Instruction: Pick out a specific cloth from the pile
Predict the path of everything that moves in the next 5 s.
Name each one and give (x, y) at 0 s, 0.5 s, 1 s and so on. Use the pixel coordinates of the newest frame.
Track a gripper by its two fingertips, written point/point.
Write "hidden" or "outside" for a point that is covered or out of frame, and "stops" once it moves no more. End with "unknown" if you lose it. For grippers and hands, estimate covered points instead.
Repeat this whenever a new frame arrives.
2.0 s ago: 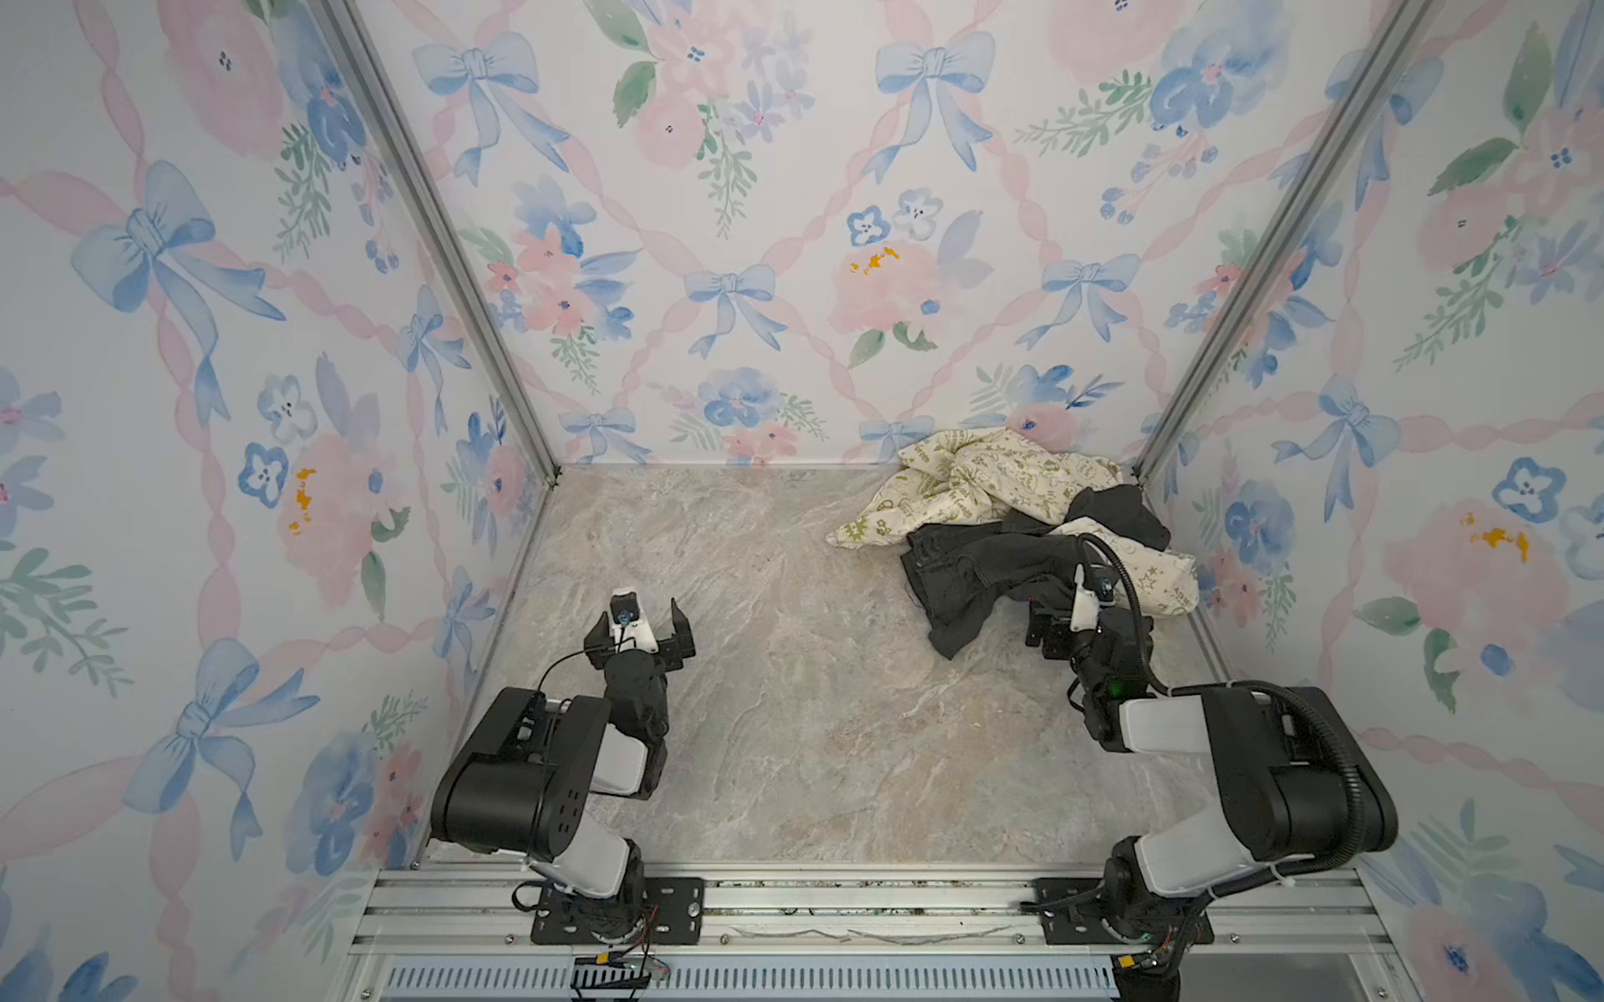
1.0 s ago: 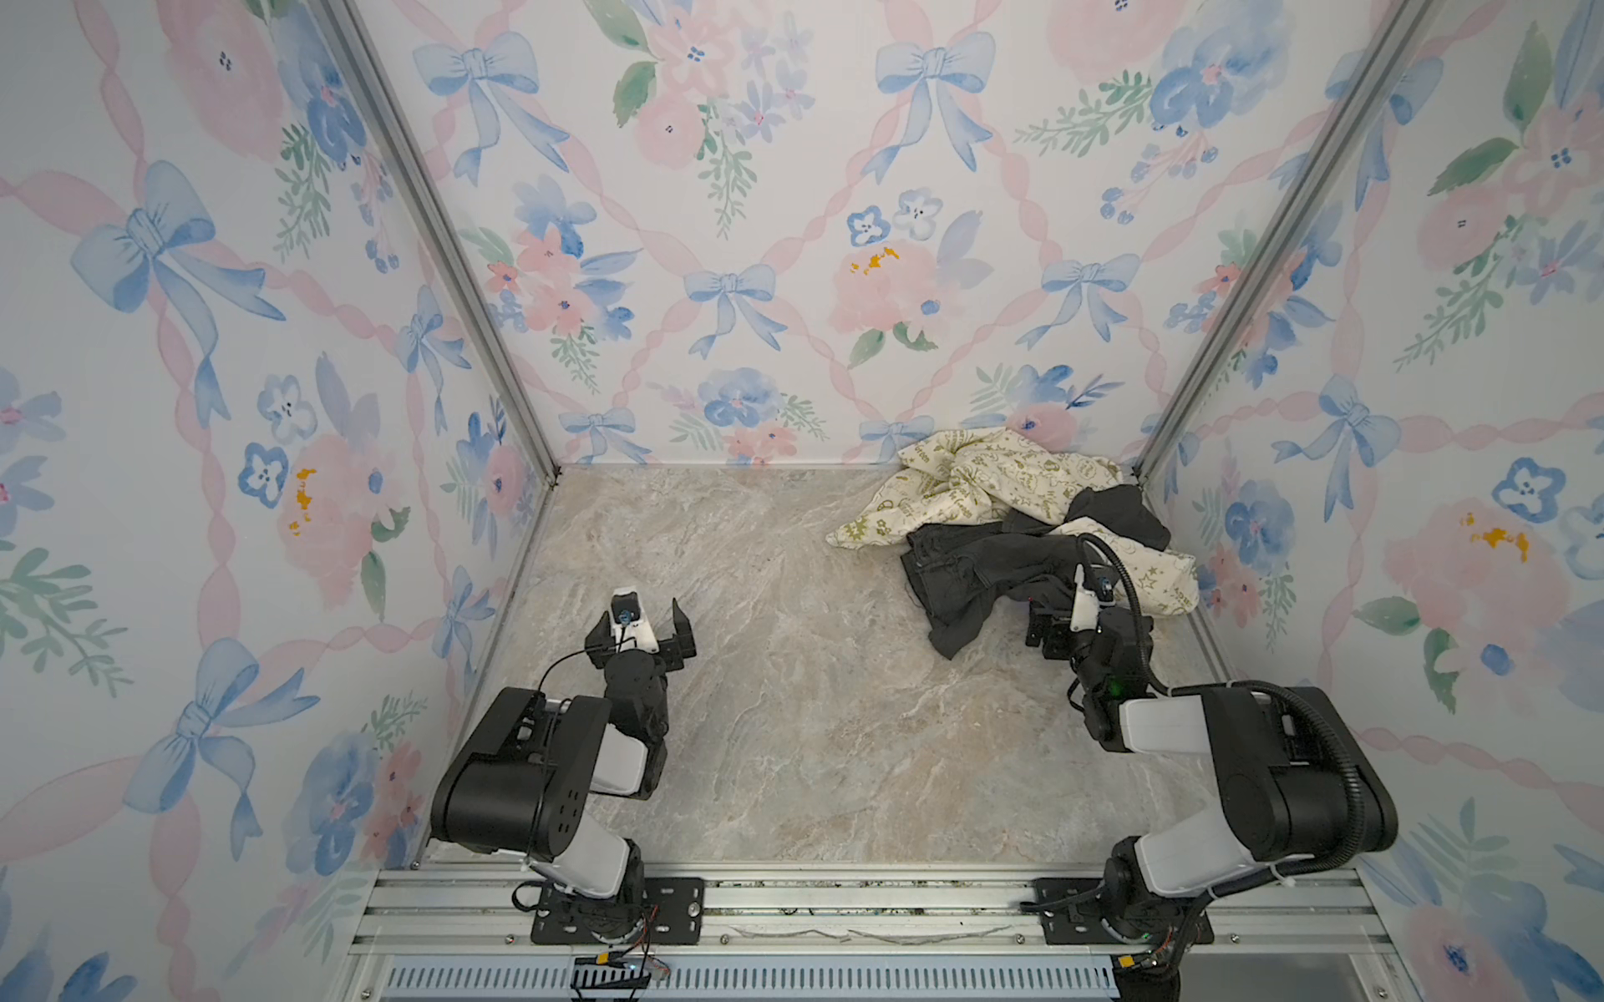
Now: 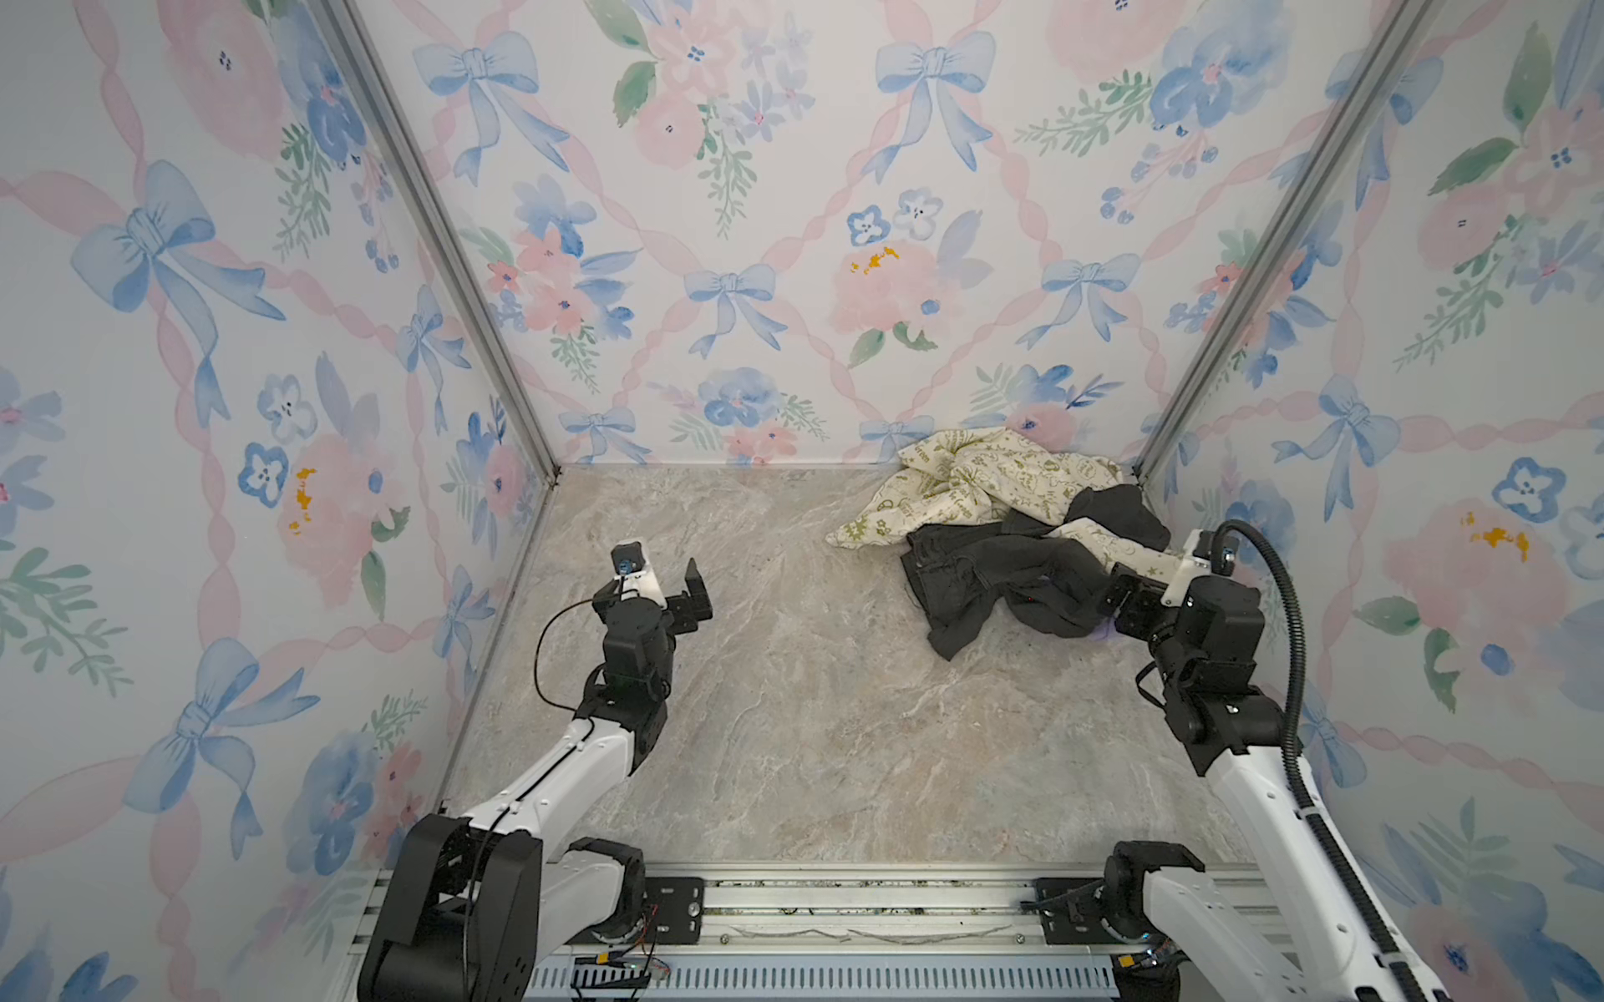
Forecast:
purple cloth: (1088, 591) (1088, 591) (1088, 591) (1088, 591) (1088, 591) (1093, 581) (1099, 564) (1101, 537) (1103, 503) (992, 579) (970, 606)
dark grey garment: (1015, 571) (1015, 571) (1015, 571) (1015, 571) (1015, 571) (1015, 569) (1003, 563) (1002, 562) (1007, 563) (995, 592) (987, 596)
robot's left gripper: (626, 574)/(692, 563) (665, 558)/(729, 559) (682, 543)/(745, 549) (686, 544)/(747, 549) (686, 538)/(747, 542) (686, 528)/(747, 531) (690, 520)/(752, 523) (692, 520)/(754, 523) (699, 515)/(760, 517) (707, 503)/(768, 506) (707, 502)/(769, 507)
robot's right gripper: (1117, 567)/(1191, 591) (1138, 608)/(1173, 646) (1125, 621)/(1134, 646) (1112, 620)/(1114, 637) (1109, 630)/(1109, 634) (1141, 587)/(1141, 589) (1147, 524)/(1147, 526) (1156, 468)/(1157, 469) (1138, 378)/(1138, 380) (875, 492)/(893, 488) (900, 525)/(941, 511)

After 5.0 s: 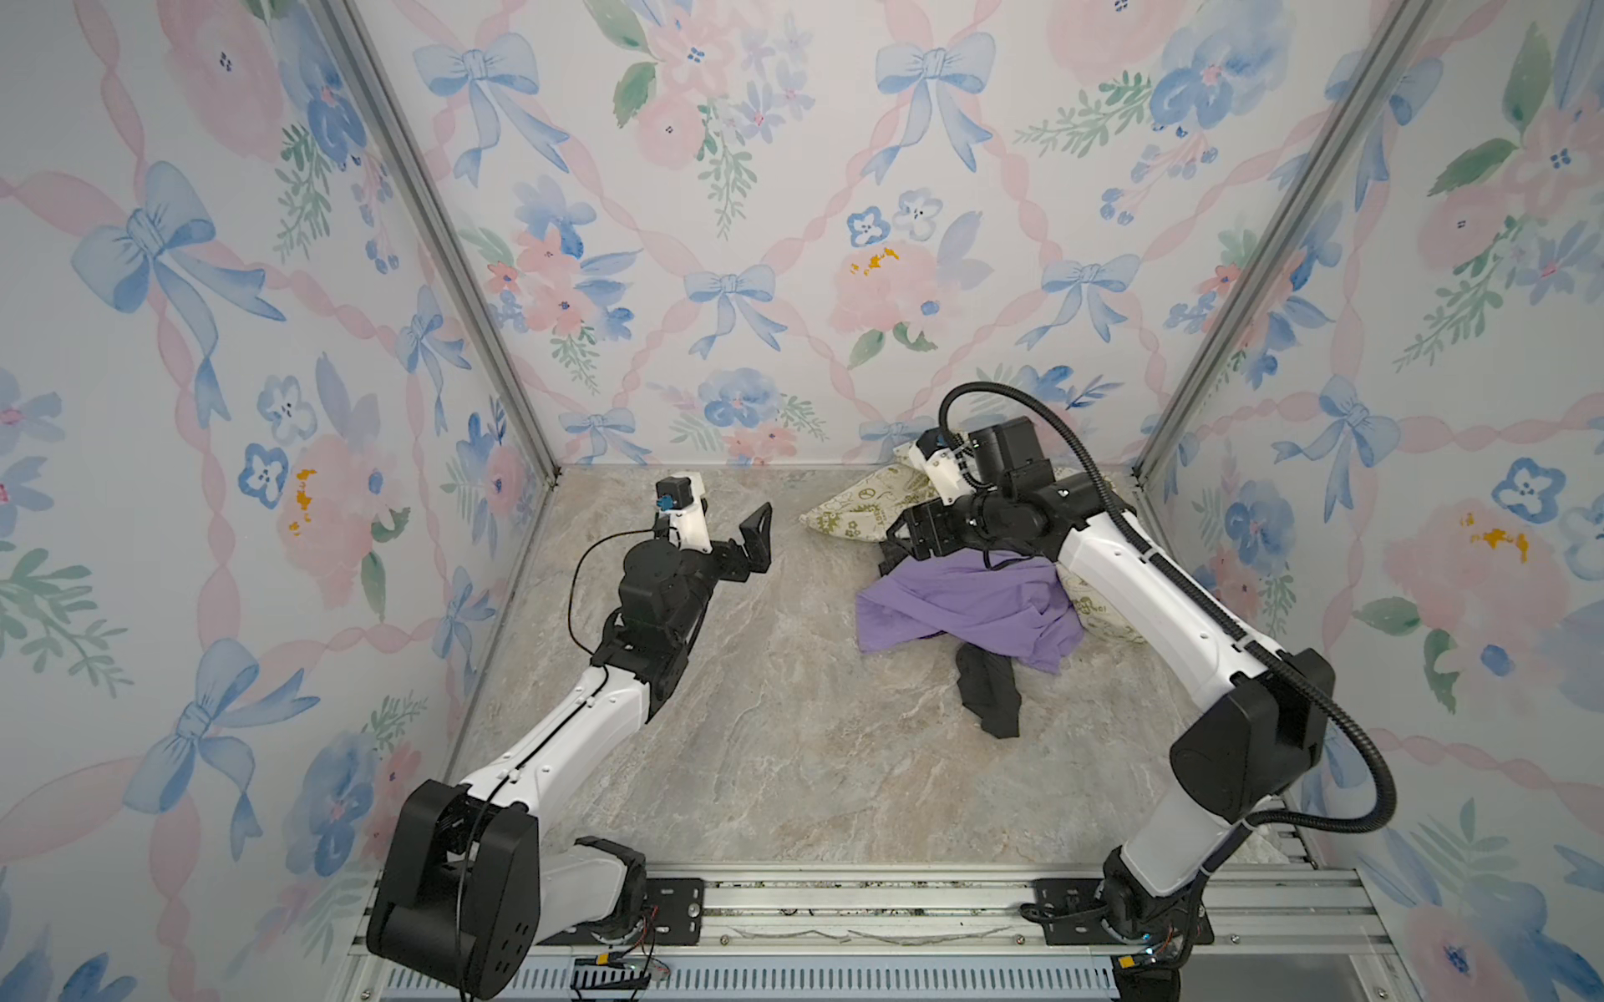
purple cloth: (970, 606) (970, 606) (970, 606) (967, 604) (972, 593) (1003, 569) (1022, 553) (970, 571) (922, 592) stops
robot's left gripper: (707, 503)/(769, 507) (713, 499)/(774, 506) (722, 501)/(781, 509) (720, 500)/(779, 508) (719, 499)/(777, 504) (725, 499)/(782, 504) (730, 500)/(787, 506) (741, 474)/(797, 485) (743, 464)/(798, 476) (836, 472)/(885, 499) (912, 561)/(945, 588)
robot's right gripper: (890, 534)/(931, 518) (1052, 525)/(1101, 551) (1060, 595)/(1083, 636) (1046, 601)/(1046, 604) (1071, 555)/(1072, 557) (1107, 476)/(1108, 478) (1133, 361)/(1133, 362) (952, 345)/(953, 346) (863, 468)/(892, 457) (961, 480)/(1006, 471) (988, 464)/(1052, 459)

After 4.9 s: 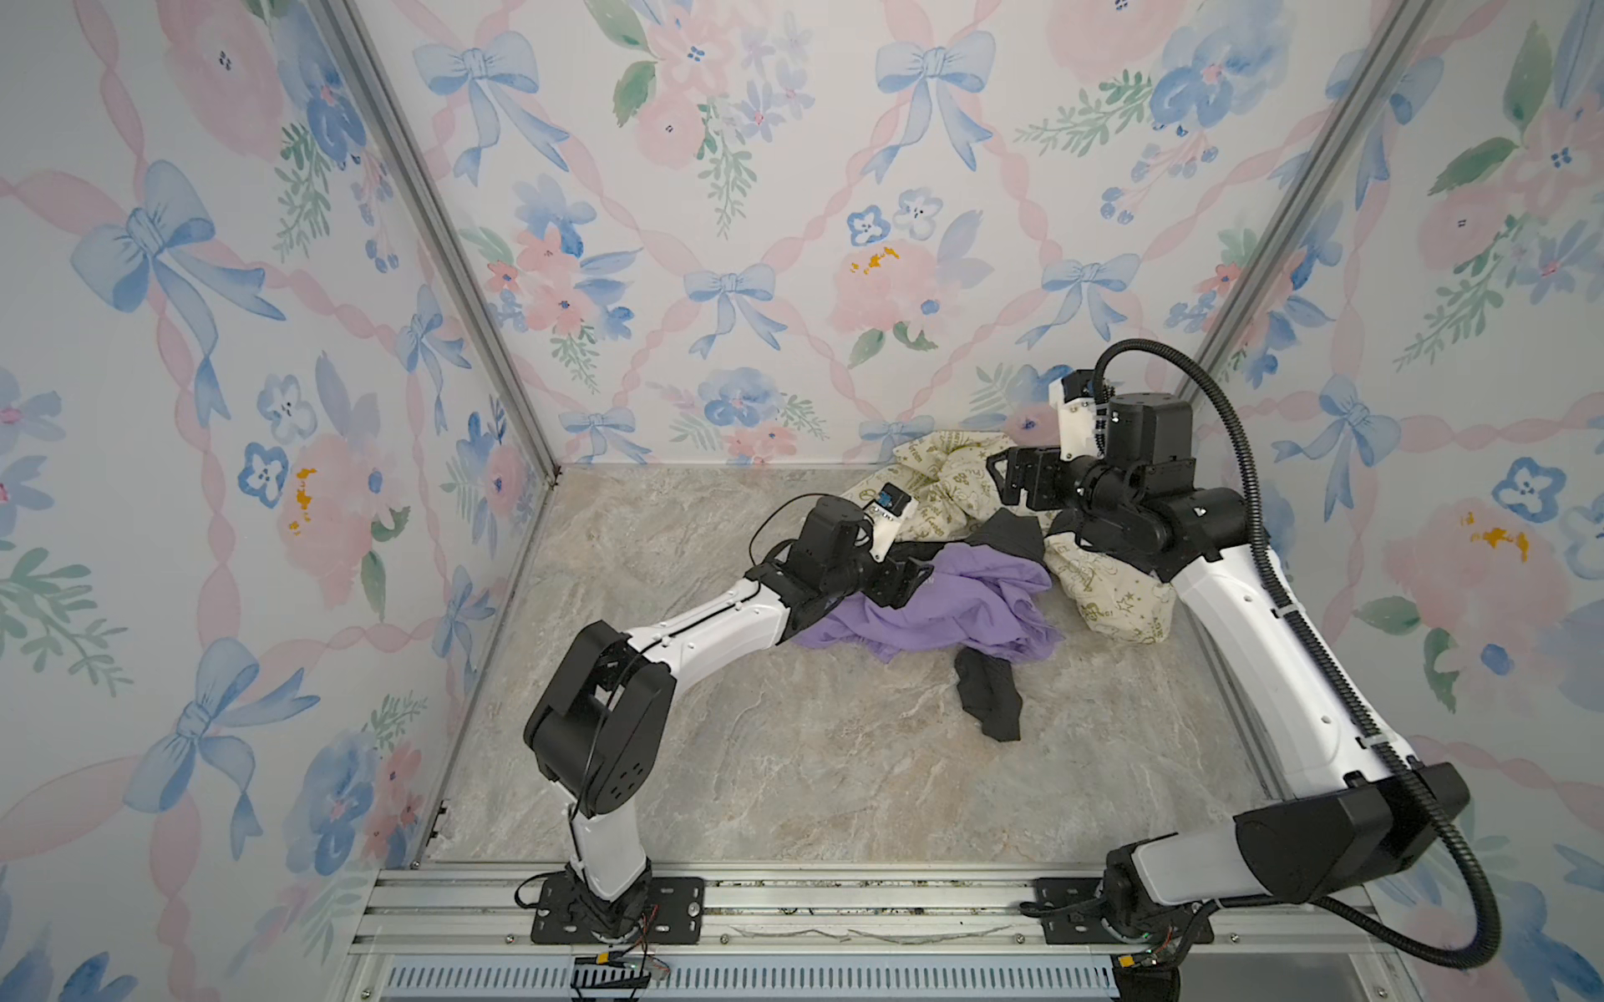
purple cloth: (915, 599) (918, 599) (914, 593) (899, 578) (863, 557) (798, 526) (705, 580) (718, 518) (703, 551) (712, 580) (710, 596)
robot's left gripper: (894, 543)/(932, 570) (925, 589)/(952, 610) (937, 589)/(939, 590) (908, 491)/(910, 492) (866, 431)/(868, 432) (765, 409)/(768, 409) (703, 423)/(706, 423) (680, 378)/(683, 377) (672, 455)/(674, 455) (670, 582)/(672, 581) (678, 666)/(680, 665)
robot's right gripper: (990, 461)/(1050, 458) (989, 470)/(1054, 463) (994, 481)/(1058, 471) (989, 493)/(1051, 482) (984, 488)/(1043, 478) (967, 485)/(1024, 475) (948, 480)/(1001, 473) (919, 482)/(971, 475) (921, 479)/(972, 472) (911, 482)/(961, 476) (911, 484)/(961, 479)

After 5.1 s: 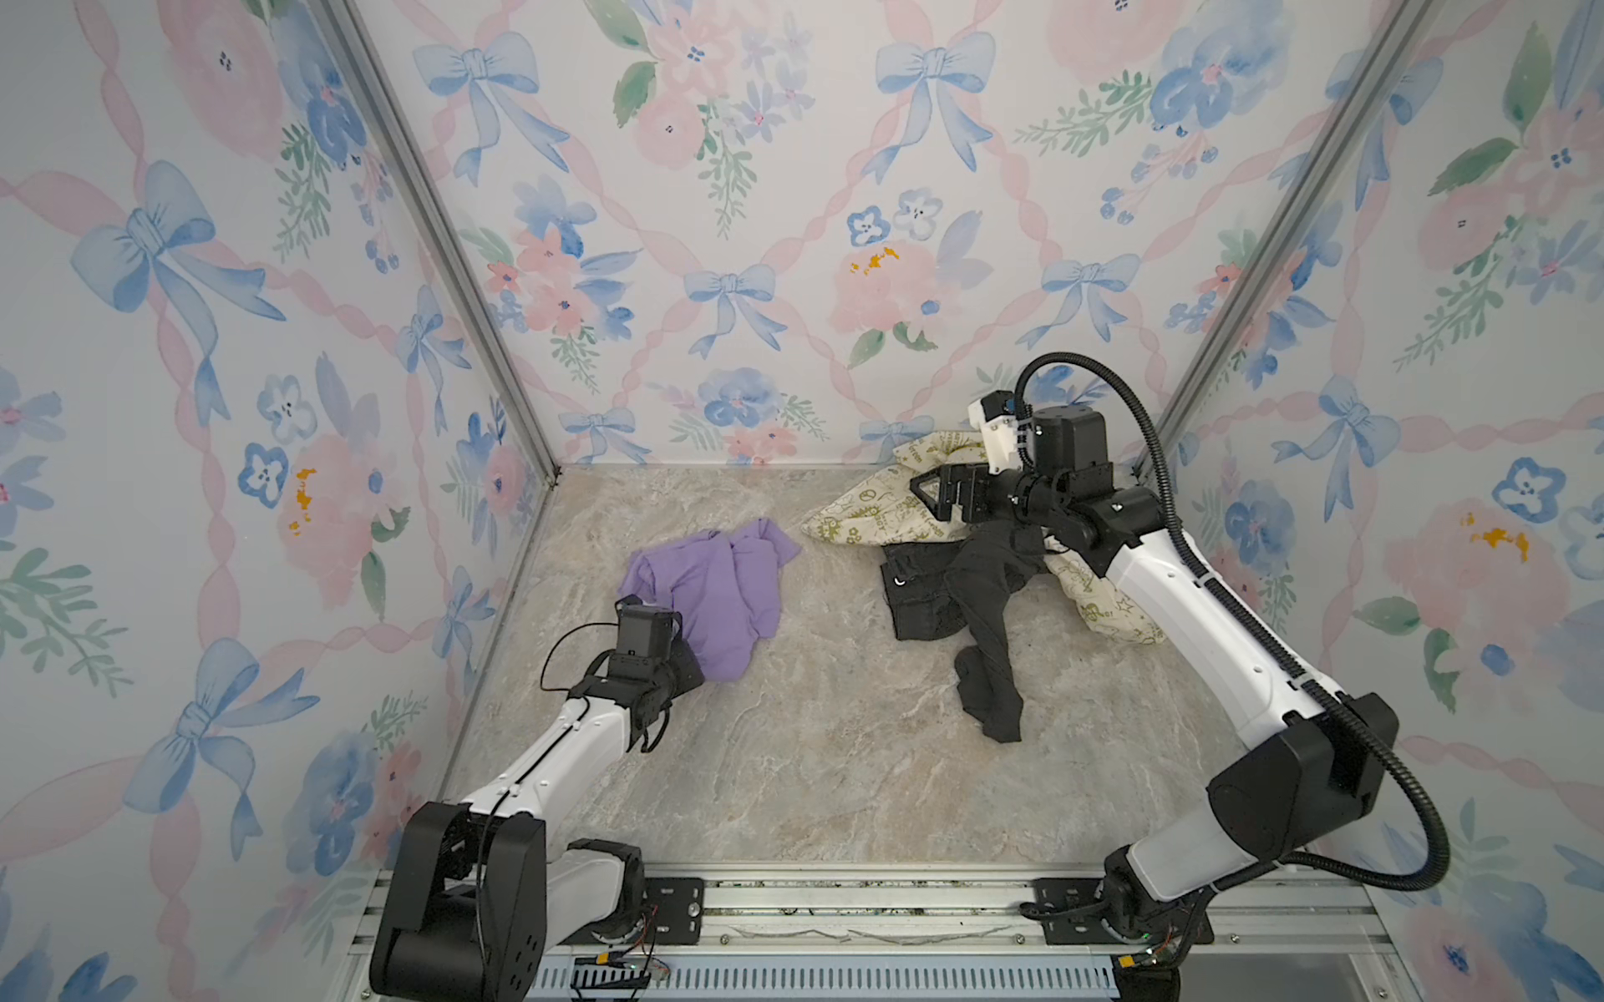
robot's left gripper: (675, 666)/(680, 664) (620, 554)/(669, 526) (687, 593)/(733, 569) (705, 661)/(748, 637) (675, 564)/(726, 546) (608, 604)/(672, 584) (601, 617)/(666, 599) (613, 610)/(678, 601) stops
robot's right gripper: (911, 484)/(960, 480) (907, 485)/(957, 481) (900, 489)/(949, 485) (900, 489)/(950, 485) (918, 485)/(969, 482) (1035, 537)/(1096, 550) (1044, 602)/(1108, 608) (1040, 609)/(1102, 614) (1030, 607)/(1090, 609) stops

